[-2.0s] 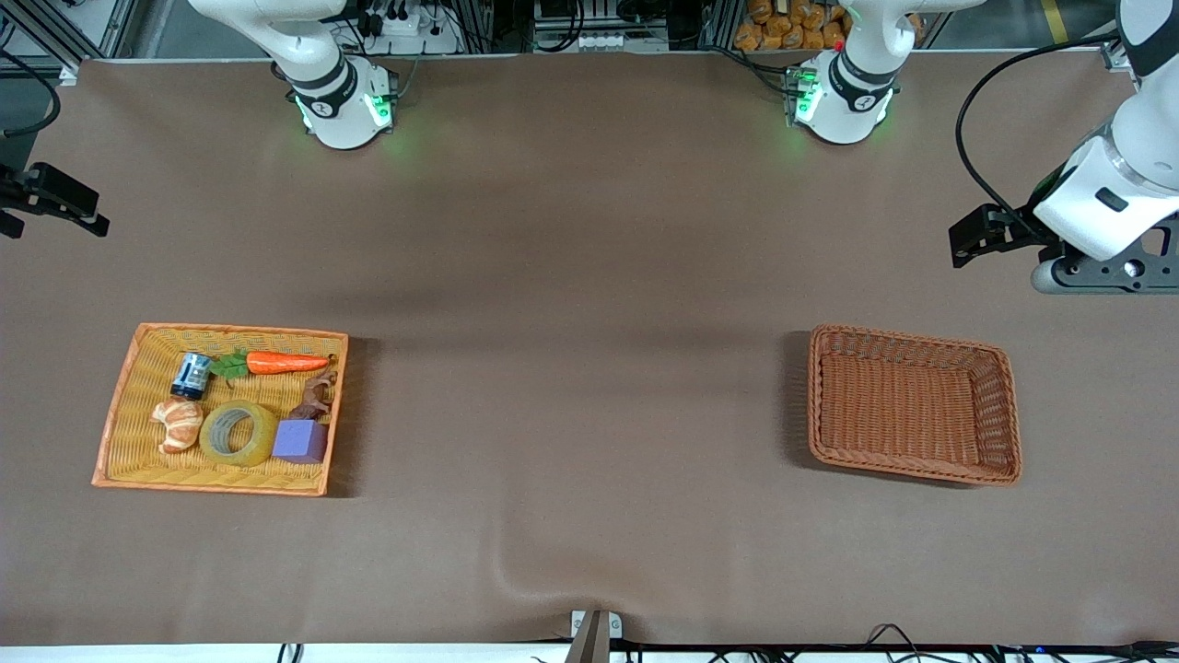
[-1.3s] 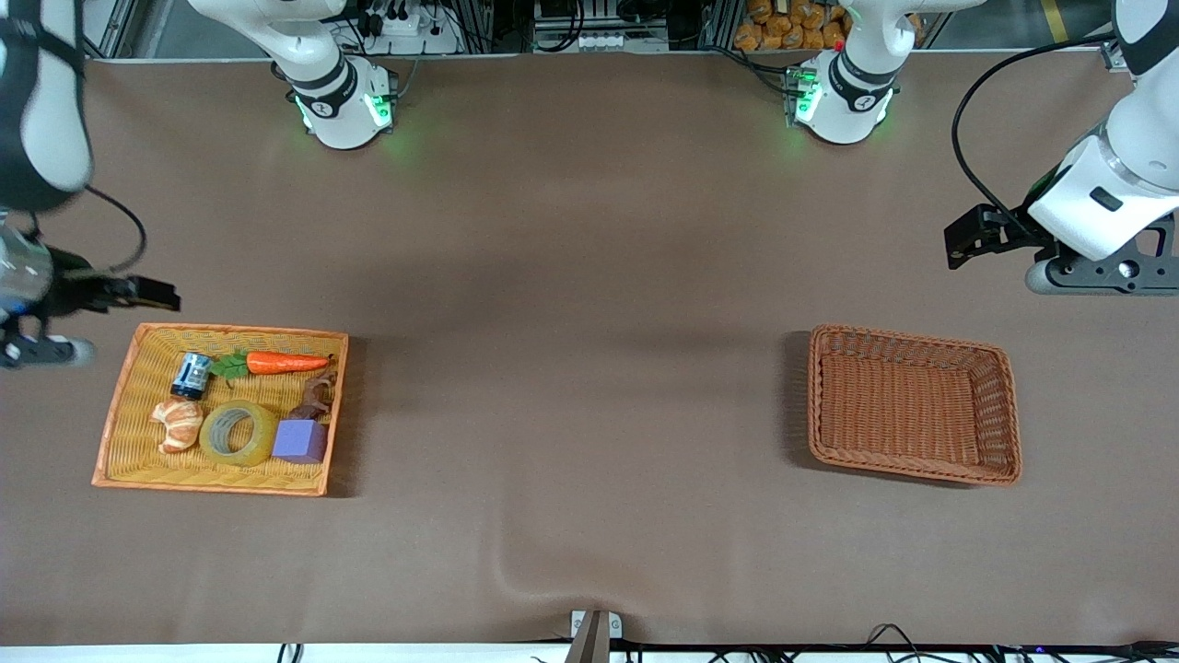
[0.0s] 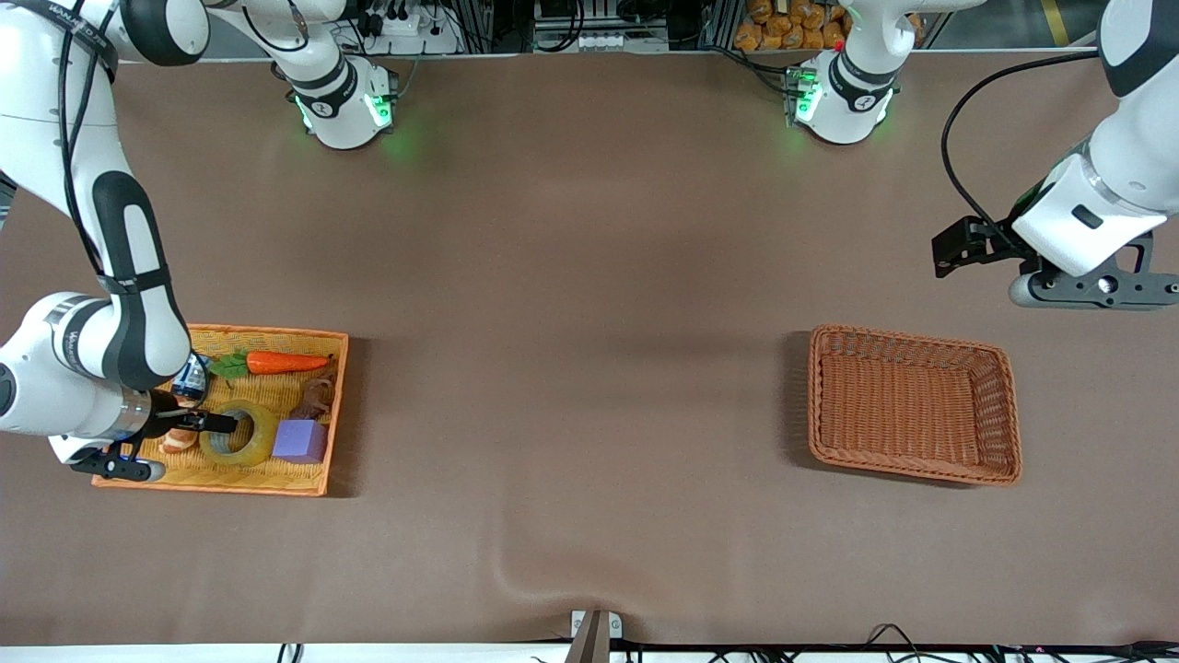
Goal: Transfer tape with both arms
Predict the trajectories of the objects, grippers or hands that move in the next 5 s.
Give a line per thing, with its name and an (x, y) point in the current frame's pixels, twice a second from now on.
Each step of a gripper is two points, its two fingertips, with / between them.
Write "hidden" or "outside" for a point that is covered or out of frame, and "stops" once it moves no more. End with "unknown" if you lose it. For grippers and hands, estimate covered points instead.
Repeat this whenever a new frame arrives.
yellow tape roll: (238, 433) (238, 433) (241, 429) (241, 429) (235, 436) (208, 423) (284, 410) (365, 398) (501, 372) (596, 370) (638, 369)
robot's left gripper: (941, 272)/(1018, 274) (935, 278)/(1012, 281) (938, 278)/(1015, 281) (934, 278)/(1011, 280) (918, 286)/(994, 289) (924, 287)/(1000, 290) (920, 291)/(995, 294) (906, 301)/(978, 304) (899, 315)/(967, 316) (874, 330)/(938, 333) (798, 321)/(858, 329)
robot's right gripper: (184, 418)/(230, 425) (197, 418)/(233, 425) (215, 422)/(225, 424) (215, 422)/(225, 424) (206, 429)/(217, 431) (174, 417)/(186, 419) (186, 414)/(198, 414) (301, 412)/(314, 410) (462, 378)/(475, 376) (589, 357)/(601, 355) (582, 369)/(627, 367)

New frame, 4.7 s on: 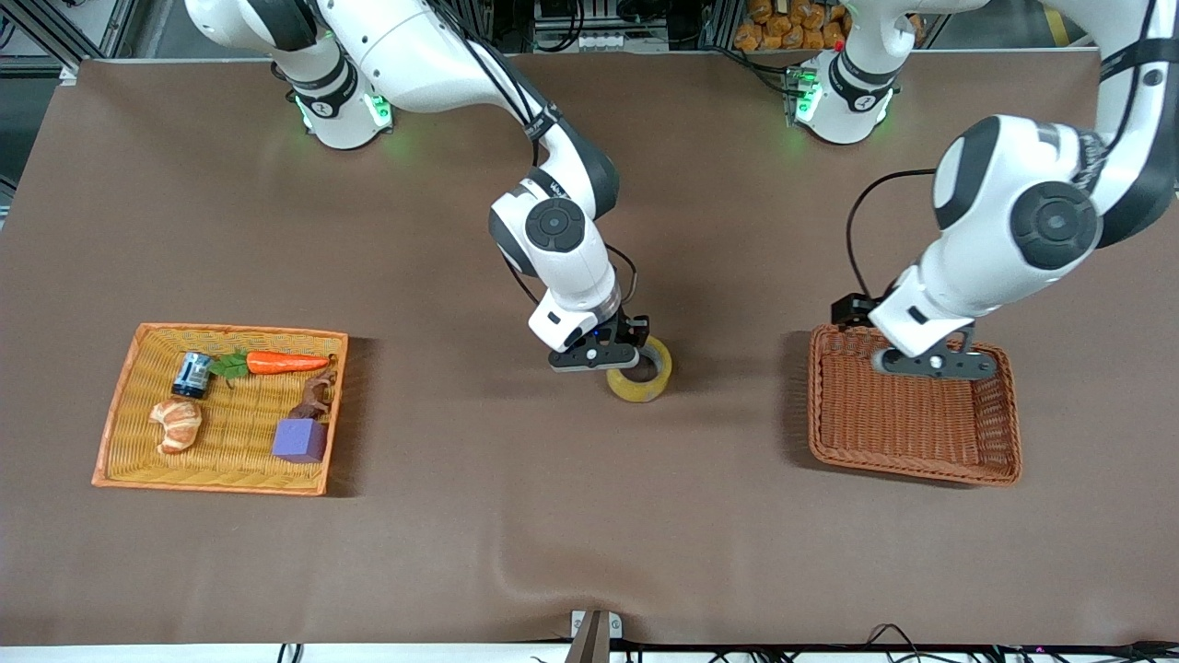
yellow tape roll: (639, 370) (636, 368) (633, 366) (630, 364) (629, 363) (636, 375) (758, 386) (877, 386) (916, 393) stops
robot's left gripper: (843, 326)/(905, 330) (758, 321)/(815, 332) (659, 350)/(711, 359) (614, 355)/(663, 363) (628, 363)/(660, 368) (649, 379)/(661, 381) (787, 390)/(802, 390) (913, 385)/(928, 385) (945, 400)/(958, 400) (937, 401)/(964, 401) (948, 394)/(1013, 397)
robot's right gripper: (603, 355)/(628, 353) (528, 403)/(581, 404) (334, 453)/(390, 453) (201, 433)/(257, 428) (225, 326)/(279, 315) (229, 284)/(285, 269) (225, 285)/(281, 270) (214, 288)/(273, 273) (178, 290)/(241, 276) (120, 268)/(189, 257) (48, 245)/(124, 237)

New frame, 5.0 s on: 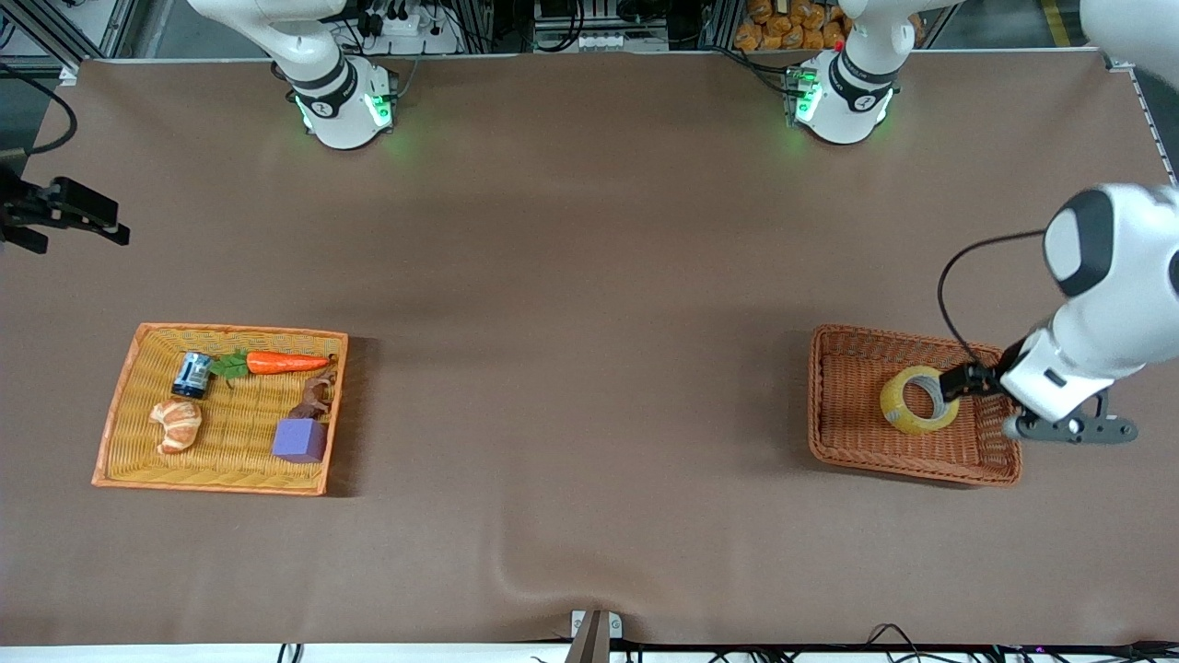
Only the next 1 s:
robot's left gripper: (948, 398)/(1011, 401) (989, 340)/(1066, 344) (988, 286)/(1069, 291)

